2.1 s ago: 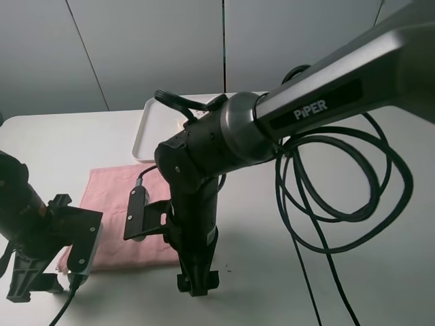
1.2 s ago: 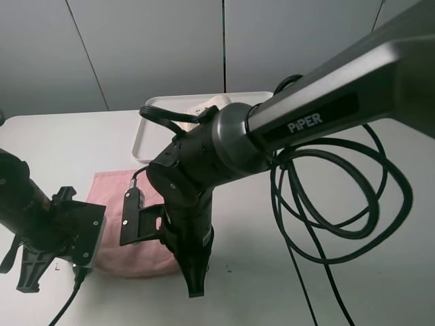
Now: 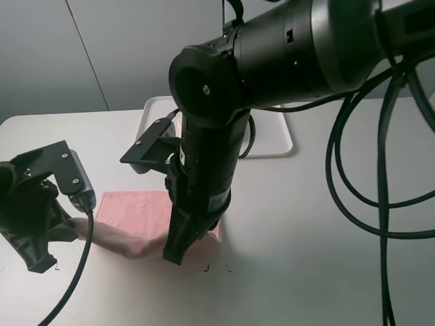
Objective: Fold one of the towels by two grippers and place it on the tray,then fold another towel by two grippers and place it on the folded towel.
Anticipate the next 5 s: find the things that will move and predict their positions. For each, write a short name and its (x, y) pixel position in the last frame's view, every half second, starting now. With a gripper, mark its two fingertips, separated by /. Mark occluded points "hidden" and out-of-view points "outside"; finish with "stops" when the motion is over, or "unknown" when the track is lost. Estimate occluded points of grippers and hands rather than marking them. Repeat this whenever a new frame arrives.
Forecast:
left gripper: (75, 234)/(76, 229) (74, 225)/(80, 219) (56, 221)/(74, 210) (51, 210)/(74, 208) (49, 208)/(91, 211) (52, 210)/(95, 215) (56, 213)/(98, 218) (59, 217)/(101, 221) stops
right gripper: (185, 234)/(188, 230) (186, 210)/(199, 198) (178, 212)/(221, 182) (178, 203)/(228, 183) (180, 212)/(230, 190) (182, 216)/(232, 196) (184, 220)/(234, 202) (186, 224)/(236, 209) (187, 225)/(236, 214) (186, 224)/(233, 215) (183, 224)/(220, 215)

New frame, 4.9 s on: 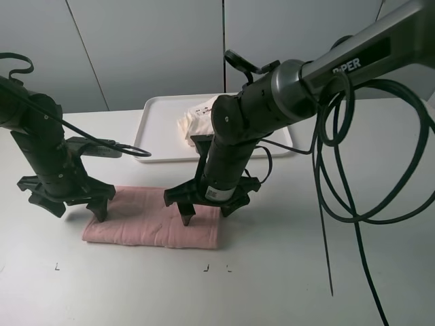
pink towel: (152, 217) (146, 216) (140, 216) (132, 216) (123, 217) (123, 216) (123, 218) (122, 217) (121, 215) stops
left gripper: (60, 217)/(101, 221) (60, 217)/(101, 221) (60, 217)/(101, 221) (60, 217)/(101, 221) (60, 217)/(101, 221) (60, 217)/(102, 221) (64, 211)/(106, 215) (72, 194)/(113, 198) (77, 174)/(118, 177) (82, 155)/(123, 157) (84, 148)/(124, 149)
right gripper: (186, 225)/(225, 217) (177, 217)/(203, 211) (168, 209)/(181, 206) (151, 205)/(157, 204) (124, 208)/(130, 206) (128, 204)/(134, 204) (129, 213)/(135, 213) (123, 210)/(134, 211) (111, 204)/(134, 208) (98, 198)/(133, 204) (128, 196)/(165, 201)

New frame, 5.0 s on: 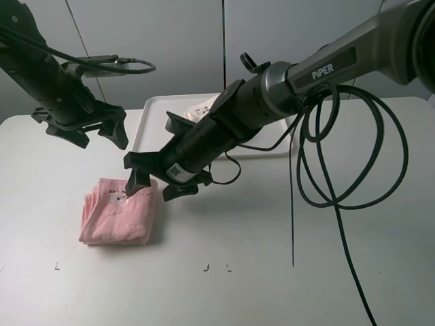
pink towel: (119, 213) (119, 213) (119, 213) (121, 210) (139, 176) (146, 124) (188, 109) (197, 117) stops
left gripper: (84, 148)/(124, 149) (84, 148)/(124, 150) (87, 148)/(126, 150) (92, 148)/(130, 149) (92, 149)/(130, 149) (92, 149)/(129, 151) (92, 150)/(129, 151) (92, 151)/(129, 152) (82, 145)/(121, 147) (74, 140)/(115, 143) outside
right gripper: (127, 196)/(164, 200) (136, 199)/(168, 205) (133, 202)/(158, 207) (145, 200)/(149, 200) (154, 158)/(159, 159) (156, 105)/(160, 106) (201, 96)/(206, 96) (197, 96)/(228, 105) (214, 76)/(253, 76) (247, 67)/(291, 63) (311, 99)/(359, 105)

